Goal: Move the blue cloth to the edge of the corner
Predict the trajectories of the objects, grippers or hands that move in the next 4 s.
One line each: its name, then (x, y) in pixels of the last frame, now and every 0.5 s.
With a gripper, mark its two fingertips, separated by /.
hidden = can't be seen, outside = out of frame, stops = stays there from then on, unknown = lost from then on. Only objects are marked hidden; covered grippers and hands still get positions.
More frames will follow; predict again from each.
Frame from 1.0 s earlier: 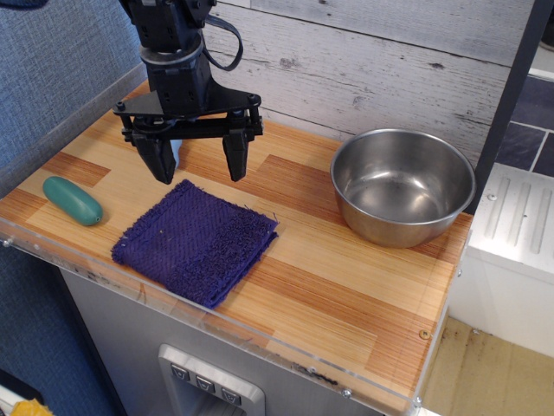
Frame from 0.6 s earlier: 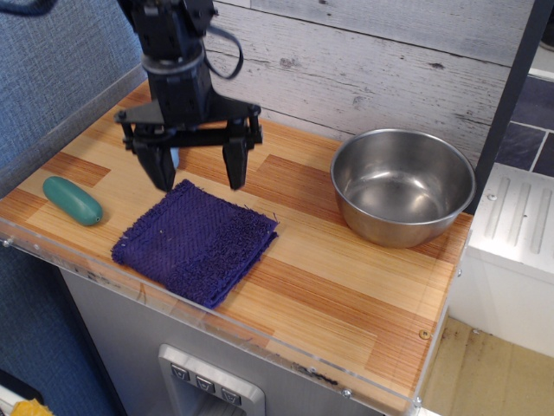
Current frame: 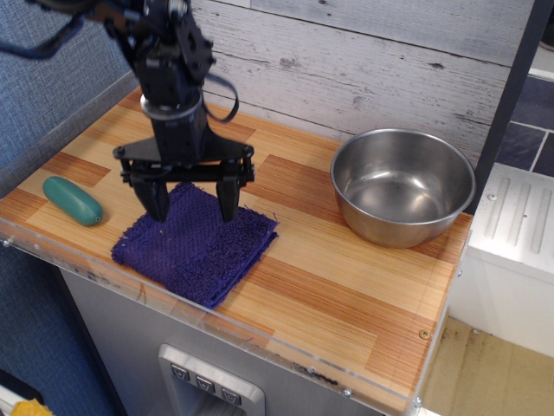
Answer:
dark blue cloth: (197, 243) (197, 243) (197, 243) (245, 264) (296, 289) (339, 312) (338, 312) (336, 310) (334, 309)
black robot gripper: (161, 221)/(229, 221) (156, 241)/(218, 242) (158, 246)/(218, 247) (205, 262)/(268, 268) (253, 283)/(319, 293) (293, 304)/(361, 319) (296, 296)/(366, 307) (302, 272)/(378, 279) (307, 249)/(390, 251)

